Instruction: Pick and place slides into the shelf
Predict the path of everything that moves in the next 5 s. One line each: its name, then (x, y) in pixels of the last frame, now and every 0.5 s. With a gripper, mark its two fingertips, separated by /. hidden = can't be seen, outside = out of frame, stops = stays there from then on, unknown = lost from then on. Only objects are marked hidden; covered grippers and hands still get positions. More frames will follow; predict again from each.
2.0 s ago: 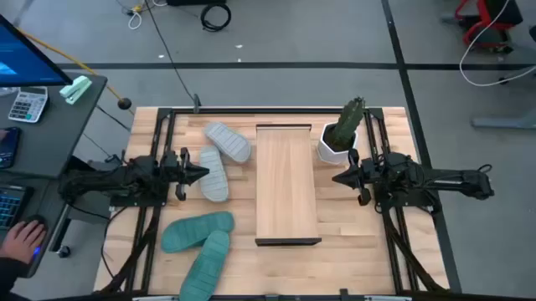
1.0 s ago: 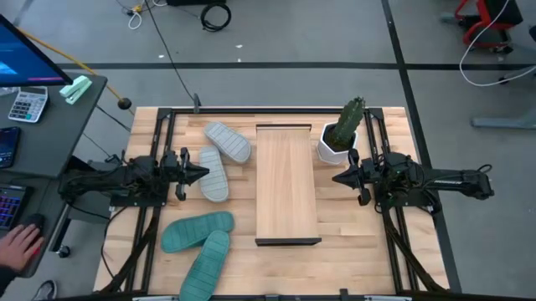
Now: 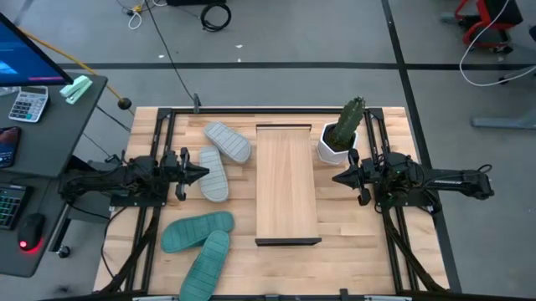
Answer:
robot's right gripper: (332, 180)/(332, 179) (332, 180)/(332, 179) (332, 180)/(332, 179) (332, 180)/(332, 179) (332, 180)/(332, 179) (332, 180)/(332, 179) (332, 180)/(332, 179) (331, 173)/(331, 173) (331, 168)/(331, 168) (331, 168)/(331, 168) (335, 159)/(335, 159)

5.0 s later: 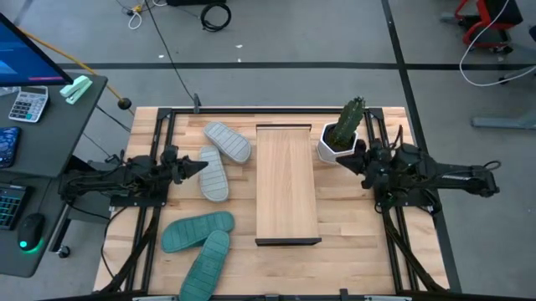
robot's left gripper: (208, 164)/(208, 164) (204, 152)/(204, 153) (201, 140)/(202, 143) (225, 134)/(227, 142) (216, 159)/(217, 168) (210, 187)/(212, 195) (207, 216)/(209, 224) (208, 222)/(212, 232) (214, 227)/(218, 236) (214, 224)/(221, 237) (210, 234)/(219, 247)
robot's right gripper: (335, 159)/(335, 159) (320, 149)/(320, 148) (309, 136)/(309, 135) (306, 132)/(306, 131) (303, 134)/(303, 132) (296, 137)/(296, 136) (295, 140)/(295, 139) (295, 142)/(295, 141) (295, 143)/(295, 142) (296, 146)/(296, 145) (296, 147)/(296, 147)

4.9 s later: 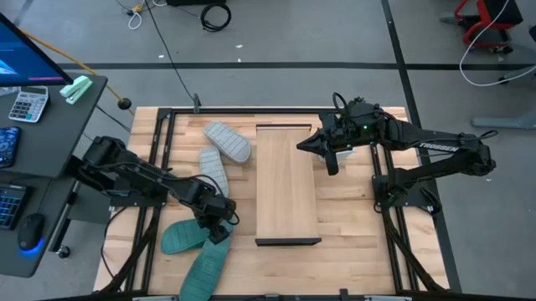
teal slide sandal: (205, 269) (206, 270) (208, 271) (204, 275) (216, 226) (228, 177) (240, 128) (249, 120) (256, 114) (258, 112) (264, 104)
robot's left gripper: (209, 231)/(219, 245) (212, 239)/(221, 252) (212, 249)/(214, 252) (210, 251)/(212, 254) (210, 222)/(210, 224) (211, 146)/(212, 149) (216, 122)/(216, 127) (225, 113)/(225, 118) (230, 107)/(230, 111) (232, 106)/(232, 110) (232, 102)/(231, 112)
robot's right gripper: (296, 147)/(296, 147) (296, 147)/(296, 147) (296, 147)/(296, 146) (296, 147)/(296, 147) (297, 150)/(297, 149) (298, 154)/(298, 154) (295, 144)/(295, 142) (294, 138)/(294, 124) (293, 131)/(295, 114) (294, 128)/(295, 117) (294, 124)/(295, 121)

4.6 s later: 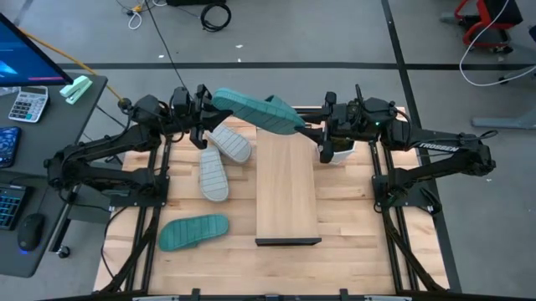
teal slide sandal: (259, 111) (265, 102) (272, 93) (286, 115) (299, 155) (322, 151) (334, 151) (307, 171) (304, 184) (303, 195) (304, 203)
robot's left gripper: (232, 106)/(232, 110) (233, 102)/(231, 112) (229, 97)/(229, 107) (219, 88)/(219, 97) stops
robot's right gripper: (294, 127)/(295, 118) (294, 123)/(295, 119) (302, 113)/(302, 109) (322, 129)/(322, 125) (333, 165)/(332, 161) (359, 153)/(358, 149) (366, 162)/(365, 159) (339, 174)/(338, 171) (336, 189)/(335, 185) (332, 196)/(332, 193) (333, 213)/(332, 210)

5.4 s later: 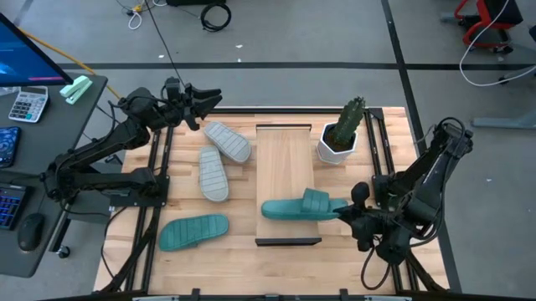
teal slide sandal: (306, 207) (304, 201) (303, 204) (302, 210) (302, 214) (306, 216) stops
robot's left gripper: (221, 91)/(222, 96) (221, 91)/(222, 96) (221, 91)/(222, 97) (222, 92)/(223, 97) (222, 92)/(223, 97) (222, 92)/(223, 97) (222, 92)/(223, 97) (222, 92)/(223, 97) (222, 92)/(223, 97) (223, 95)/(224, 101) (217, 159)/(218, 163)
robot's right gripper: (334, 212)/(334, 210) (332, 207)/(331, 205) (329, 210)/(329, 207) (328, 218)/(328, 216) (331, 223)/(330, 221) (336, 225)/(335, 220) (339, 229)/(336, 221) (339, 223)/(335, 213) (340, 229)/(336, 219) (349, 220)/(345, 210) (357, 197)/(356, 187)

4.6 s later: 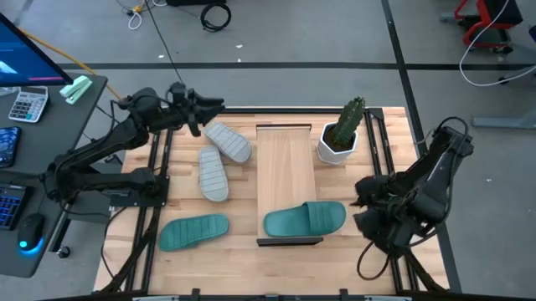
teal slide sandal: (193, 232) (193, 232) (193, 232) (193, 232) (193, 232) (193, 232) (193, 236) (192, 242) (199, 218) (212, 173) (217, 150)
robot's left gripper: (225, 102)/(226, 108) (213, 168)/(215, 172) (204, 193)/(207, 200) (201, 208)/(204, 217) (204, 213)/(206, 221) (212, 212)/(215, 220) (210, 222)/(212, 230) (209, 230)/(209, 233) (214, 229)/(213, 231) (210, 158)/(207, 163) (194, 121)/(191, 129)
robot's right gripper: (354, 213)/(351, 203) (356, 193)/(355, 182) (349, 166)/(352, 157) (345, 165)/(349, 157) (339, 169)/(343, 160) (338, 173)/(340, 165) (338, 175)/(340, 167) (337, 172)/(340, 165) (337, 172)/(340, 164) (337, 172)/(340, 165) (317, 174)/(319, 165)

